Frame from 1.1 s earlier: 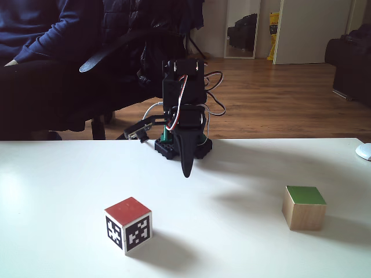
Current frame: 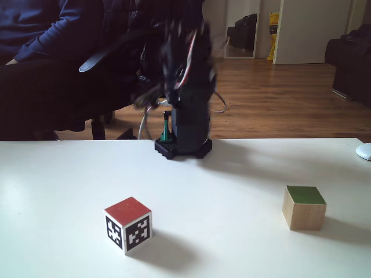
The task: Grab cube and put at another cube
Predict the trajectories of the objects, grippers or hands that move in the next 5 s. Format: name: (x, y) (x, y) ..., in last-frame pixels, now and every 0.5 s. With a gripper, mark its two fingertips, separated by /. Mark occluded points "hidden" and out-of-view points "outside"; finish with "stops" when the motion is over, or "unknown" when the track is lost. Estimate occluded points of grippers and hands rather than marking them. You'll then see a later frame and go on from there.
wooden cube with green top: (304, 208) (304, 208) (304, 208) (304, 208) (304, 208) (303, 209) (303, 210) (278, 183) (208, 145) (134, 145) (121, 156)
gripper: (217, 142)/(218, 140) (264, 150)/(274, 163) (293, 159)/(312, 184) (307, 175)/(328, 207) (310, 189)/(331, 227) (313, 198)/(326, 223) (310, 200)/(318, 218) (309, 168)/(319, 182) (217, 142)/(211, 150) (147, 143)/(130, 153) (146, 154)/(129, 167)

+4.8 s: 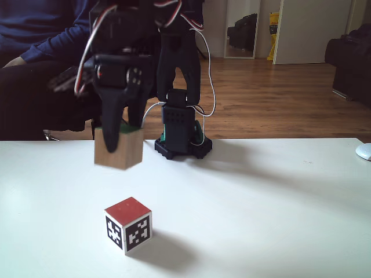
wooden cube with green top: (119, 147) (124, 171) (124, 188) (125, 194) stops
gripper: (143, 145)/(126, 156) (149, 167)/(131, 182) (149, 182)/(132, 200) (150, 186)/(133, 205) (150, 186)/(133, 205) (150, 185)/(127, 210) (160, 158)/(137, 181) (198, 69)/(199, 51) (194, 155)/(194, 155) (192, 182)/(192, 182) (193, 181)/(193, 181)

